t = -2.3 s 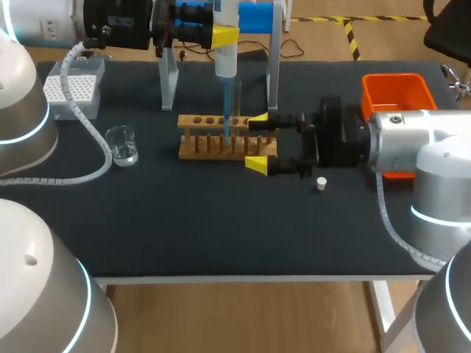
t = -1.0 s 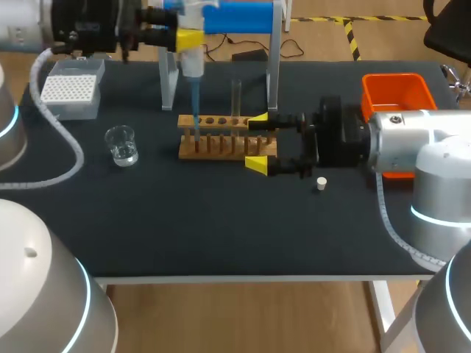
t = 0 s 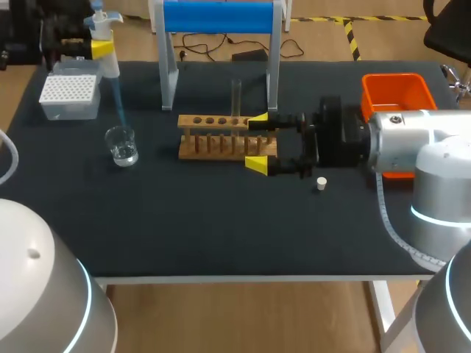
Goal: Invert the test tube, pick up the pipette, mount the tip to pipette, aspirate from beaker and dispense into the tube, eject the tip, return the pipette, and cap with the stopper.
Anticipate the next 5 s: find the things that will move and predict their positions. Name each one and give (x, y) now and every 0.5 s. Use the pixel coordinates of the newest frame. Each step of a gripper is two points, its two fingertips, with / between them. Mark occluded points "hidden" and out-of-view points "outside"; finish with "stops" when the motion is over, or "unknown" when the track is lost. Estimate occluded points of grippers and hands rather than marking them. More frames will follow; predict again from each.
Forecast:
white pipette with blue tip: (108, 63) (102, 51) stops
robot's left gripper: (112, 34)/(113, 42) (106, 24)/(106, 32) stops
robot's right gripper: (242, 159)/(244, 126) (242, 159)/(244, 126) (242, 159)/(244, 126) (242, 159)/(244, 126) (229, 169)/(234, 135) (197, 163)/(202, 130) (170, 161)/(179, 130) (154, 169)/(165, 139) (142, 166)/(155, 138) (134, 165)/(147, 138) (133, 166)/(146, 139)

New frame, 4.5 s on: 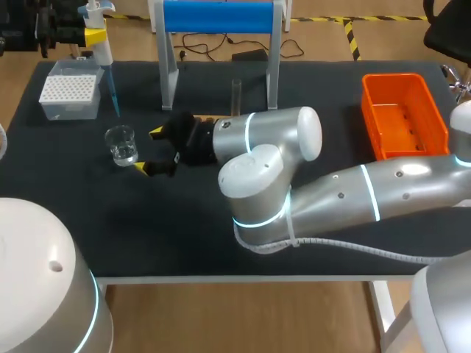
white pipette with blue tip: (102, 51) (102, 51) (102, 54) (103, 67) (105, 78) (106, 88) (106, 93) stops
robot's left gripper: (106, 24)/(106, 32) (106, 24)/(106, 32) (106, 26)/(107, 34) (106, 42)/(107, 50) (107, 55)/(107, 62) (109, 66)/(109, 73) (106, 70)/(107, 77) stops

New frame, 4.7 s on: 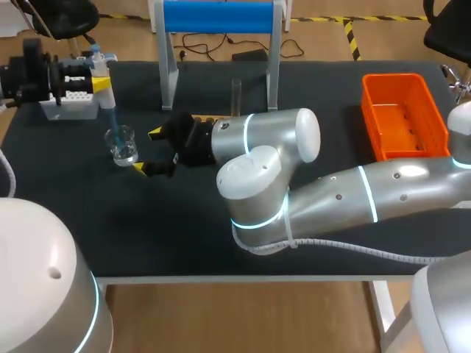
robot's right gripper: (133, 166)/(146, 139) (133, 166)/(146, 139) (133, 166)/(146, 139) (133, 166)/(146, 139) (133, 166)/(146, 139) (132, 168)/(146, 139) (138, 166)/(152, 135) (145, 140)/(159, 108) (147, 103)/(158, 69) (147, 81)/(151, 49) (128, 65)/(124, 39)

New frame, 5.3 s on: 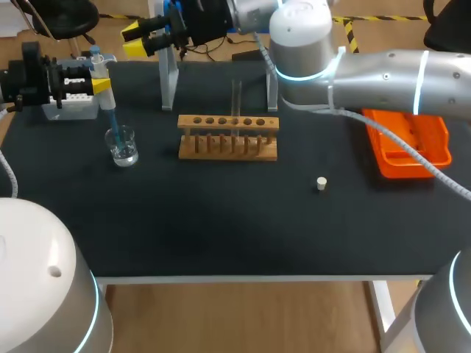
robot's right gripper: (122, 51)/(120, 39) (109, 44)/(109, 44) (98, 45)/(98, 45) (88, 41)/(88, 41) (88, 41)/(88, 41) (89, 44)/(89, 44) (89, 46)/(89, 46) (90, 49)/(90, 49) (92, 54)/(92, 54) (92, 57)/(92, 57) (89, 51)/(91, 42)

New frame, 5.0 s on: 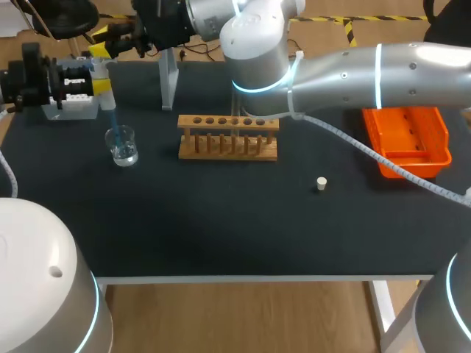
robot's right gripper: (89, 51)/(91, 42) (130, 60)/(131, 31) (200, 65)/(200, 36) (255, 84)/(251, 55) (257, 100)/(253, 72) (249, 110)/(245, 84) (237, 109)/(231, 84) (229, 115)/(224, 91) (226, 118)/(221, 94) (224, 116)/(219, 92) (224, 113)/(219, 88)

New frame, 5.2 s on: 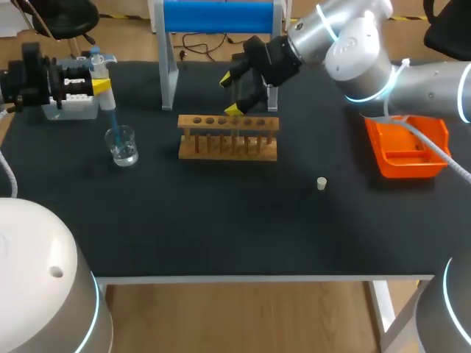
white pipette with blue tip: (107, 98) (107, 98) (107, 98) (105, 88) (103, 77) (103, 68) (104, 60) (105, 52) stops
robot's left gripper: (108, 73)/(110, 80) (108, 73)/(110, 80) (108, 73)/(110, 80) (110, 71)/(112, 78) (107, 57)/(109, 65) (103, 34)/(106, 42) (106, 22)/(109, 30) stops

